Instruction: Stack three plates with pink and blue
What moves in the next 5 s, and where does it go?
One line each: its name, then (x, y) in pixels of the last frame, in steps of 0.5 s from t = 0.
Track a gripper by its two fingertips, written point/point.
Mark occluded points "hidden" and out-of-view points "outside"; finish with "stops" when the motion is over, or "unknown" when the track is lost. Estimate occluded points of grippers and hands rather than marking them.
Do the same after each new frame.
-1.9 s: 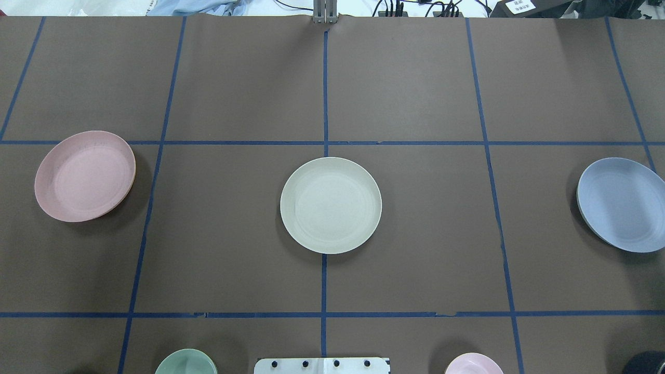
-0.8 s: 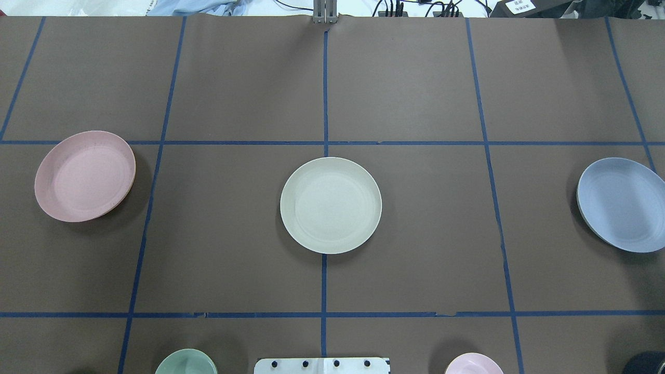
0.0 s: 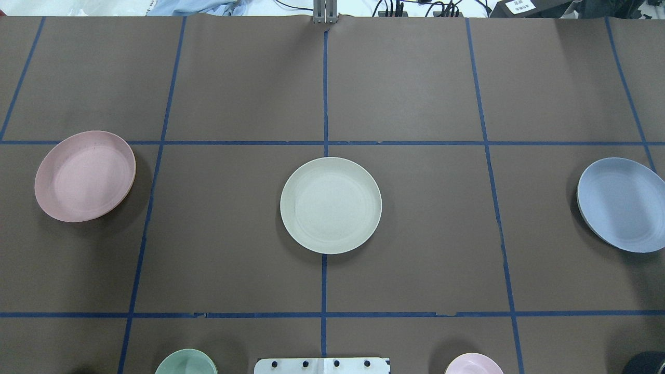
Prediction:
pink plate: (85, 176) (85, 176) (85, 176) (85, 176) (86, 176) (93, 170) (109, 148) (125, 126) (136, 117) stops
robot's left gripper: outside outside/(15, 142) (14, 162)/(48, 159) (27, 172)/(59, 172) (35, 178)/(58, 178) (46, 175)/(48, 175) (43, 154)/(45, 154) (64, 126)/(66, 126) (76, 118)/(79, 117) stops
robot's right gripper: outside outside outside outside outside outside outside outside (663, 190)/outside (655, 202)/outside (657, 209)/outside

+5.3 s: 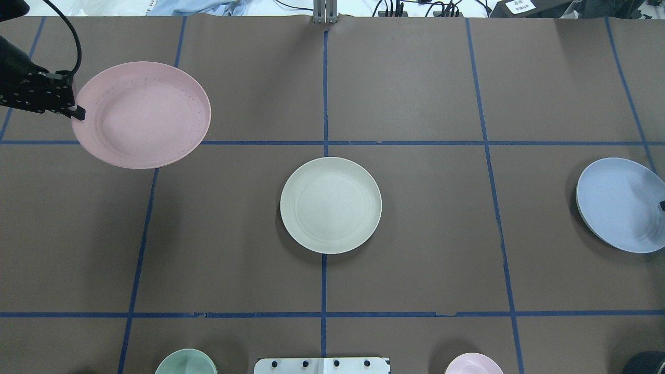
pink plate: (141, 114) (171, 121) (226, 146) (286, 171) (320, 188) (332, 199) (334, 203) (334, 203) (334, 203) (334, 203) hidden
blue plate: (625, 205) (624, 194) (628, 170) (613, 135) (591, 115) (574, 109) (557, 110) (471, 119) (371, 153) (336, 183) (334, 198)
robot's left gripper: (81, 116)/(84, 115) (104, 122)/(107, 121) (186, 164)/(188, 163) (248, 186)/(249, 185) (272, 206)/(274, 205) (283, 208)/(285, 207) (273, 208)/(295, 199) (230, 186)/(265, 171) (171, 166)/(207, 155) (146, 164)/(182, 154) (144, 165)/(181, 155)
robot's right gripper: (660, 208)/(664, 207) outside outside (654, 131)/(655, 131) (630, 121)/(632, 122) (619, 118)/(620, 119) (595, 119)/(596, 120) (506, 126)/(507, 127) (408, 167)/(409, 167) (378, 193)/(379, 194) (375, 199)/(382, 201)

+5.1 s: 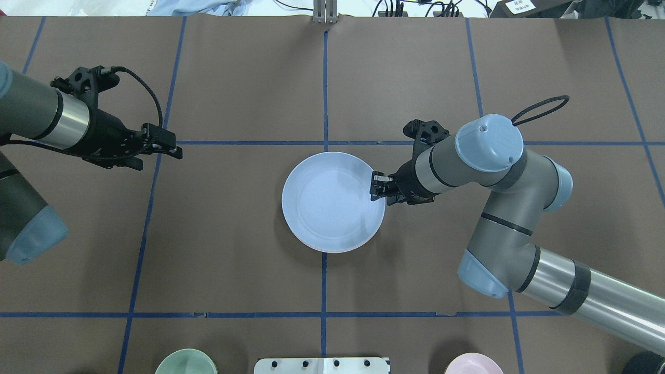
robot's left gripper: (144, 165)/(180, 155) (136, 158)/(172, 149) (50, 118)/(91, 120) outside outside outside outside outside outside stops
robot's right gripper: (374, 198)/(386, 201) (385, 174)/(419, 185) (452, 155)/(491, 160) (555, 145)/(595, 139) (650, 154)/outside outside outside outside outside outside outside

